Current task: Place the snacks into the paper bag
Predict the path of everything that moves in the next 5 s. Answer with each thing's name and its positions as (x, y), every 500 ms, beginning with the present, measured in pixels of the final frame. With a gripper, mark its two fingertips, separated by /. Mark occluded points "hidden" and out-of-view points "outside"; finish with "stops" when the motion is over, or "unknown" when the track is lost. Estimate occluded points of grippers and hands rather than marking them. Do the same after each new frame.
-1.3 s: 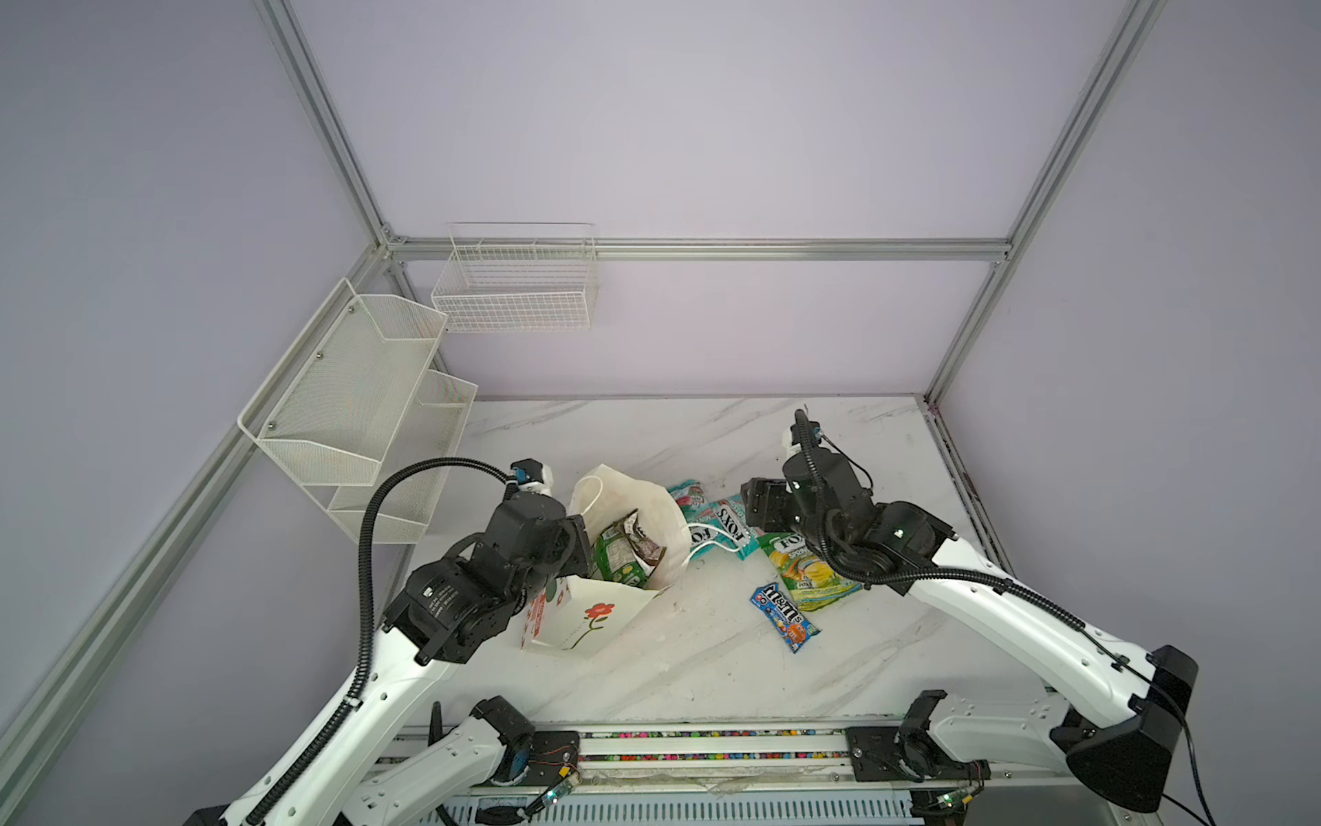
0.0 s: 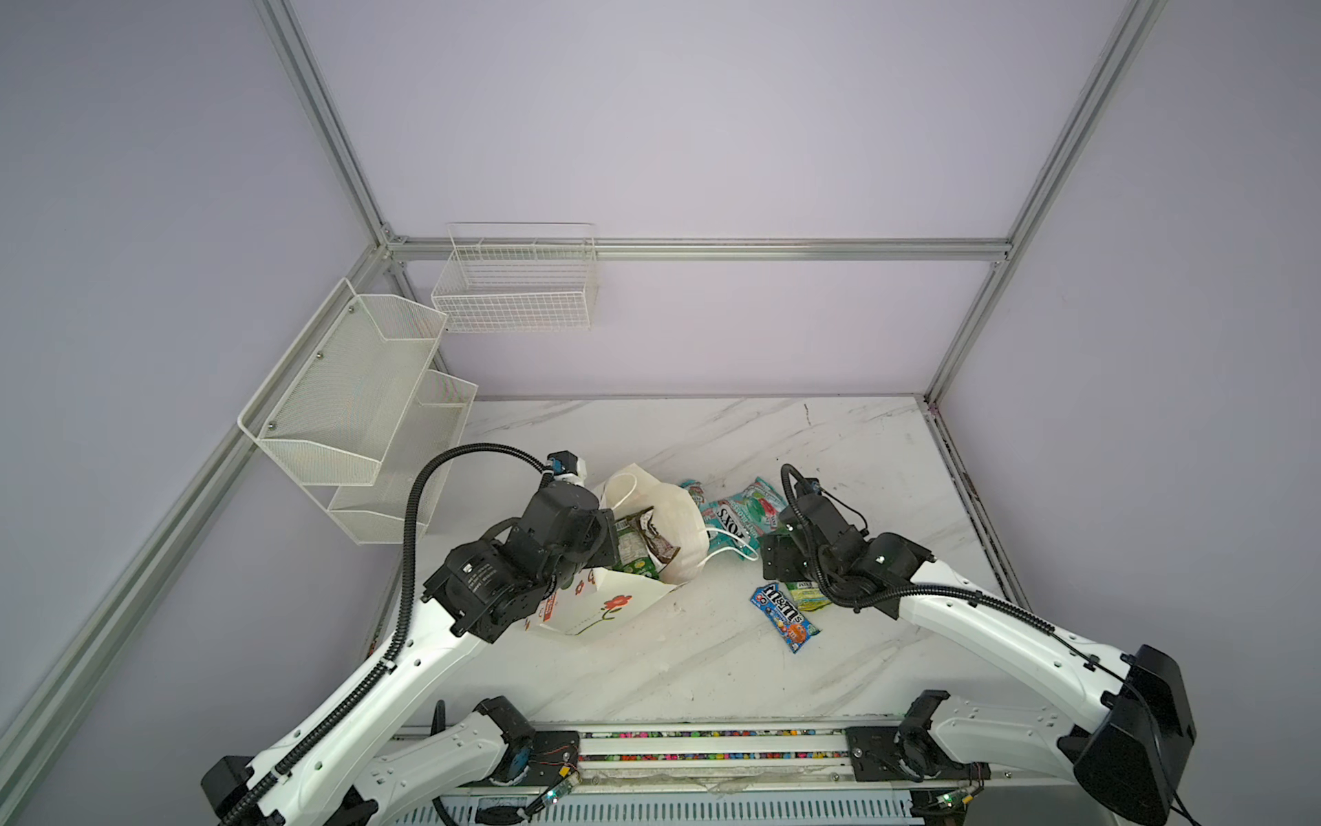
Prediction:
robot's right gripper: (764, 549)/(810, 548) (764, 565)/(809, 564) (760, 575)/(803, 574) (757, 585)/(800, 584) (755, 592)/(796, 591) (754, 596)/(794, 595) (753, 602)/(793, 600) (754, 603)/(792, 602) (756, 601)/(786, 600) (762, 600)/(775, 599) (764, 593)/(775, 593)

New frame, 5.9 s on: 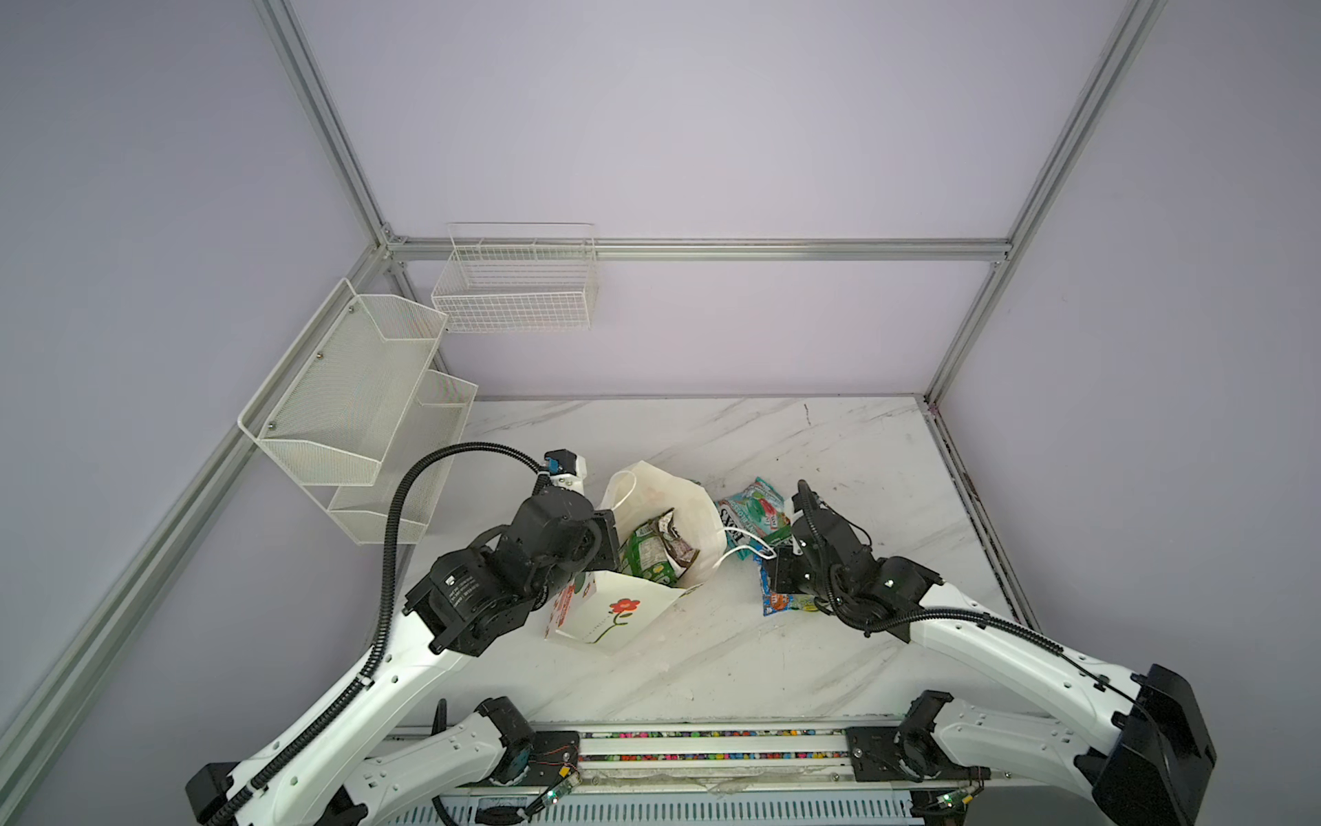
blue candy packet: (782, 586) (784, 566) (791, 555) (795, 547) (797, 539) (799, 535) (799, 532) (801, 527) (798, 507) (779, 495) (756, 491)
robot's right gripper: (765, 559)/(773, 559) (773, 542)/(781, 542) (784, 531)/(791, 531) (789, 524)/(795, 525) (794, 516)/(800, 517) (798, 513)/(803, 514) (798, 510)/(804, 511) (799, 507)/(805, 508) (797, 484)/(803, 484) (776, 473)/(781, 473) (753, 469)/(757, 469)

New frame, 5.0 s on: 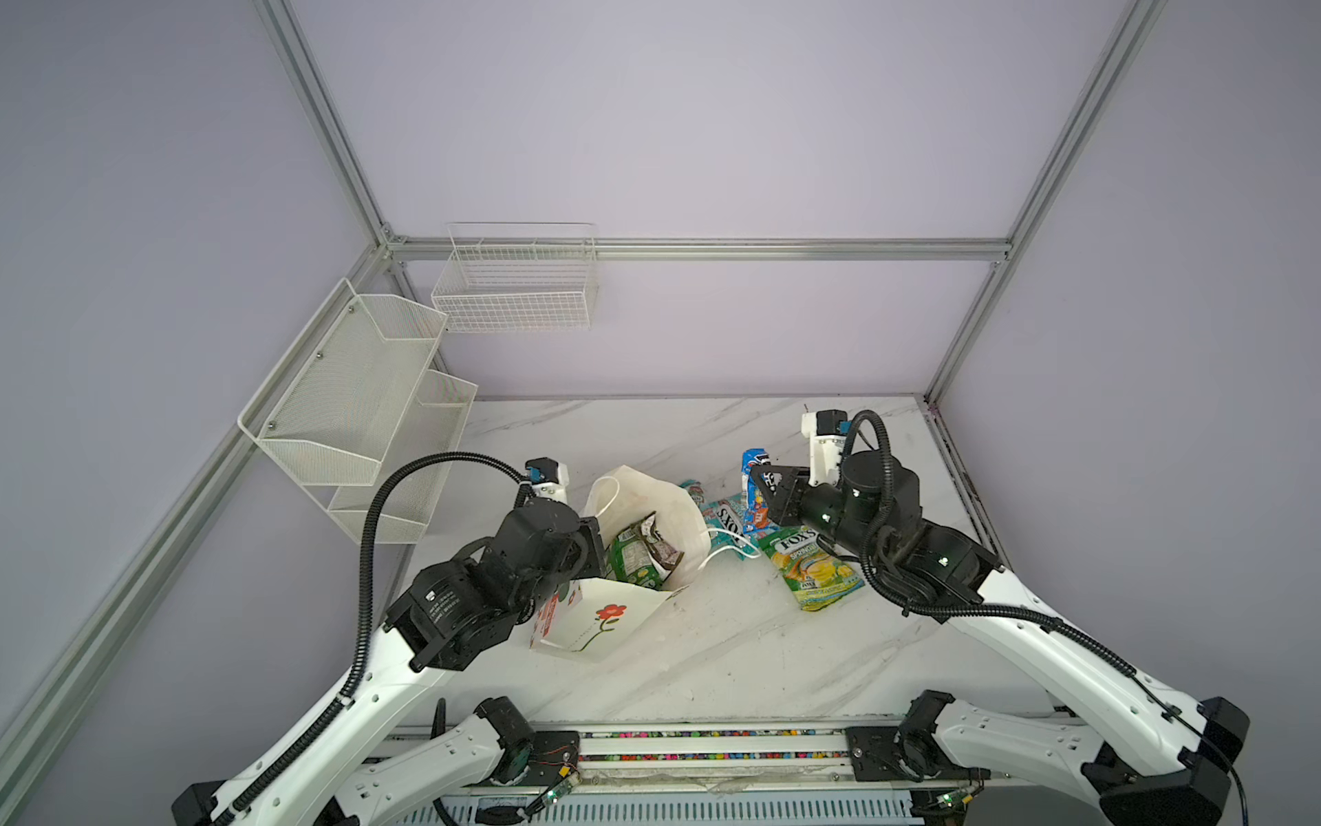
blue candy packet: (757, 491) (740, 488) (710, 486) (682, 498) (661, 511) (644, 522) (627, 537) (621, 554) stops
robot's right gripper: (754, 469)/(758, 469) (735, 466)/(740, 466) (703, 466)/(707, 466) (670, 479)/(674, 479) (649, 491)/(653, 490) (637, 498)/(642, 497) (619, 504)/(642, 497) (641, 493)/(670, 487) (698, 478)/(732, 475) (726, 467)/(771, 471) (732, 471)/(781, 477)

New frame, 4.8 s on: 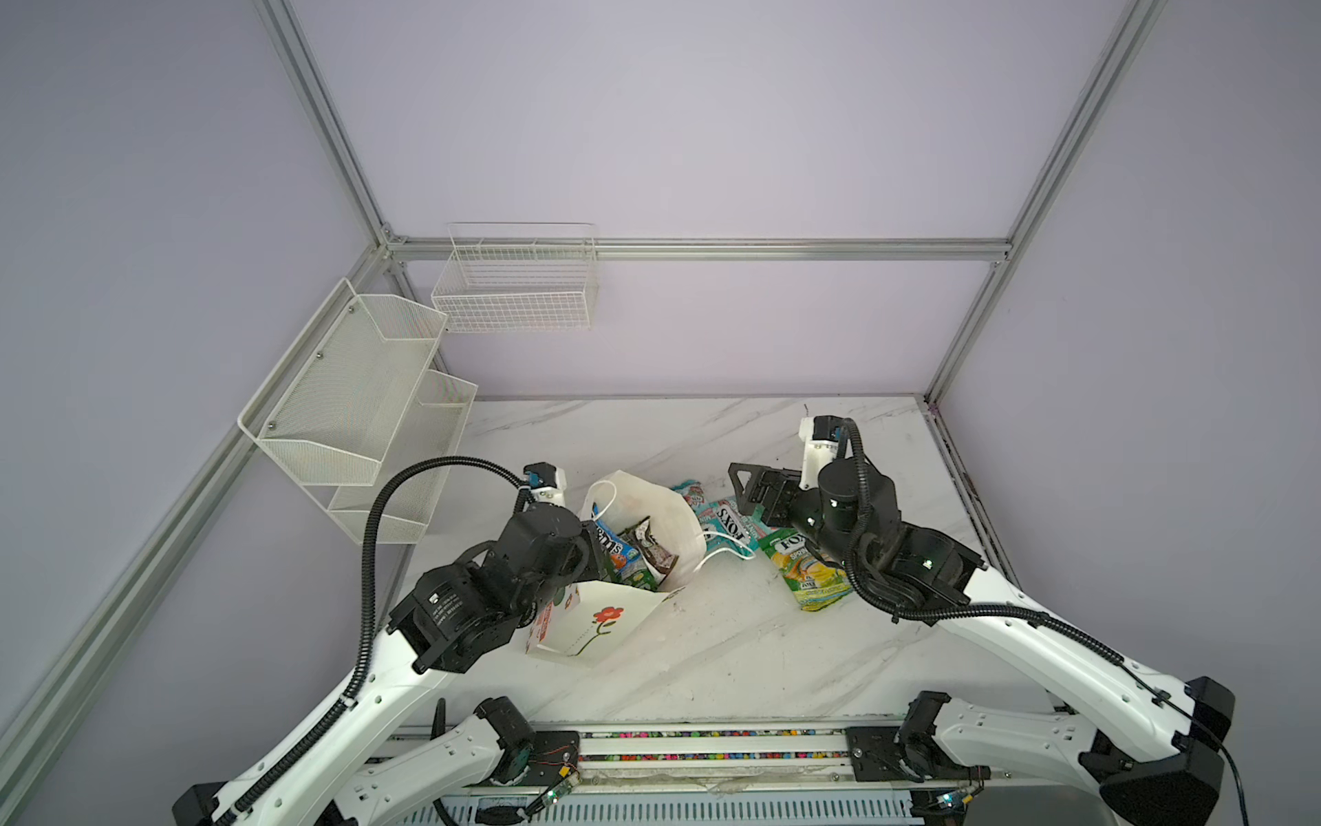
robot's right gripper: (732, 466)/(781, 473) (733, 476)/(781, 482) (736, 477)/(784, 483) (732, 482)/(778, 489) (727, 499)/(771, 508) (718, 519)/(757, 528) (711, 527)/(743, 538) (706, 537)/(735, 549) (703, 540)/(725, 554) (702, 533)/(720, 547) (703, 528)/(714, 537)

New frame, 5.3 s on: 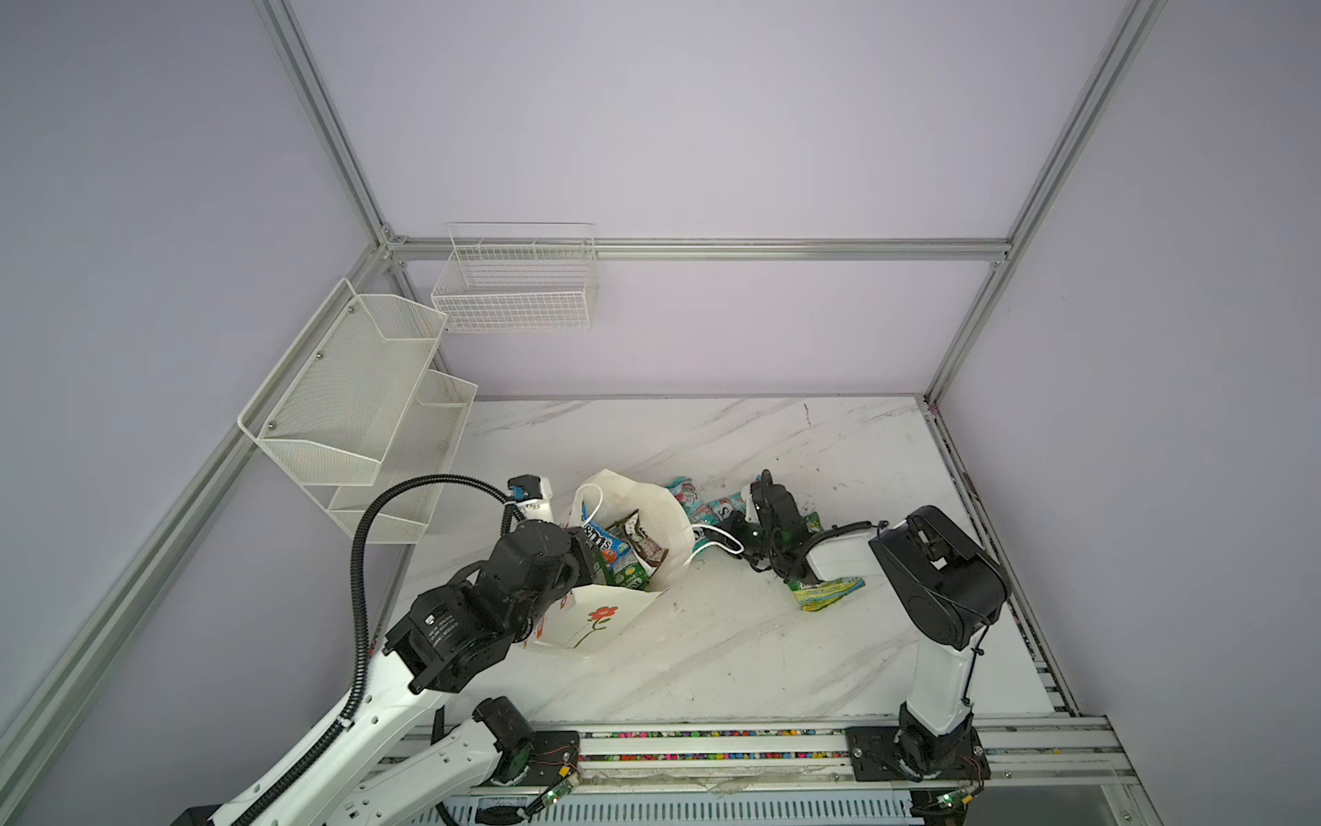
white paper bag with red flower: (611, 560) (611, 558) (612, 558) (615, 556) (628, 554) (657, 550) (691, 553) (683, 557) stops
blue candy packet: (609, 549) (605, 551) hidden hidden hidden hidden (663, 555) (653, 559) stops
teal candy pouch: (704, 520) (708, 516) (723, 516) (735, 515) (753, 510) (784, 501) (798, 492) (798, 484) (795, 474) (786, 461) (781, 458)
green snack packet: (621, 562) (621, 558) (621, 554) (622, 553) (635, 551) (663, 544) (705, 553) (698, 559) stops
brown snack packet: (642, 541) (644, 541) (645, 543) (647, 544) (660, 543) (690, 538) (726, 541) (719, 548) stops
robot's left gripper: (578, 532)/(579, 531) (580, 530)/(581, 530) (581, 530)/(583, 529) (587, 529)/(588, 528) (603, 526)/(605, 526) (645, 518)/(646, 518) (649, 511)/(650, 511) (648, 523)/(649, 523) stops
robot's right gripper: (708, 532)/(711, 534) (717, 521)/(719, 522) (730, 505)/(732, 506) (736, 493)/(737, 494) (755, 481)/(756, 481) (793, 472)/(794, 473) (809, 469)/(810, 470) (811, 468)/(812, 469) (809, 445)/(810, 445) (799, 436)/(800, 437) (795, 432)/(795, 432)

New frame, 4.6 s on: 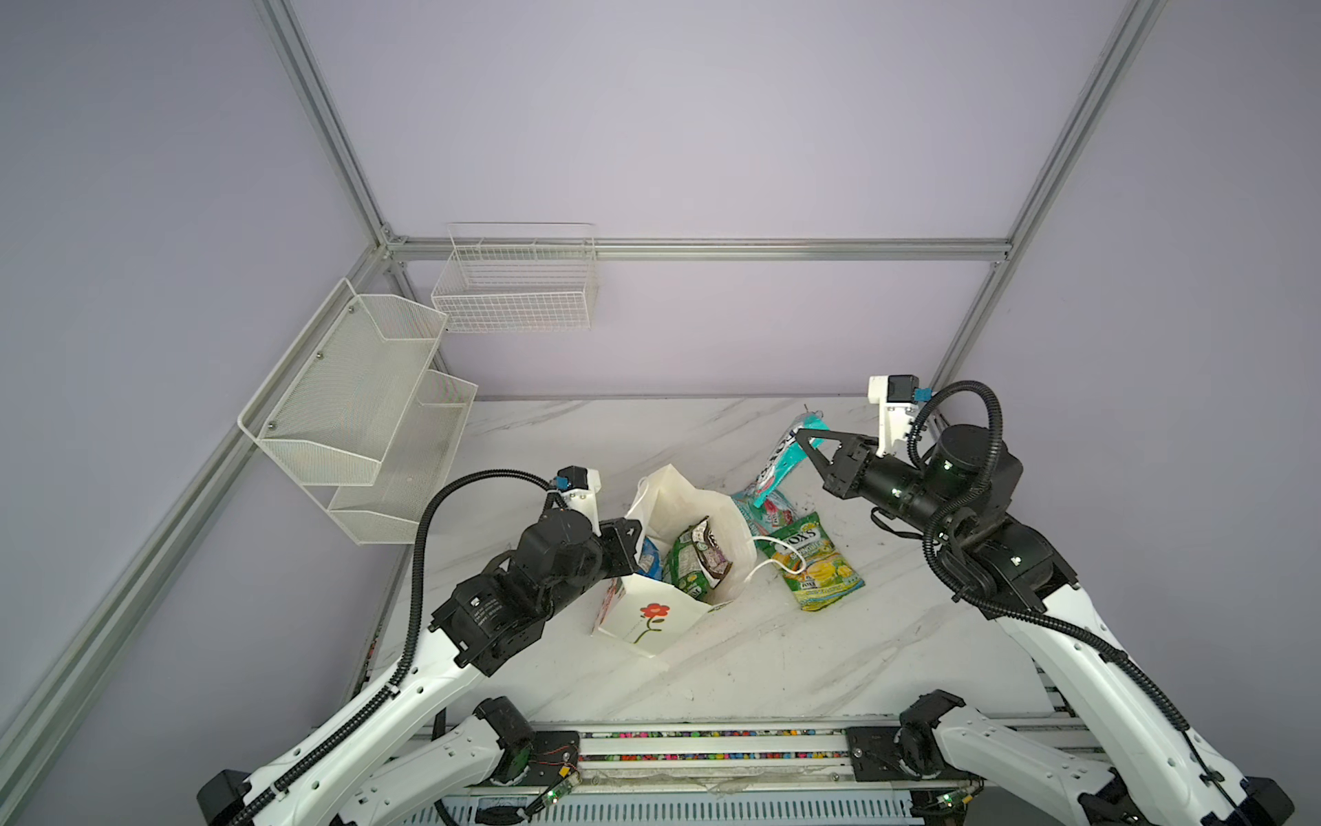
teal candy pouch: (784, 458) (780, 458) (747, 477) (704, 502) (682, 513) (667, 519) (659, 521) (652, 527) (649, 531) stops
robot's right gripper: (799, 433)/(800, 433) (794, 431)/(794, 431) (751, 448)/(752, 448) (703, 476)/(704, 475) (682, 488)/(683, 488) (666, 495)/(667, 494) (661, 498)/(662, 498) (651, 504)/(652, 503) (647, 510)/(648, 509) stops

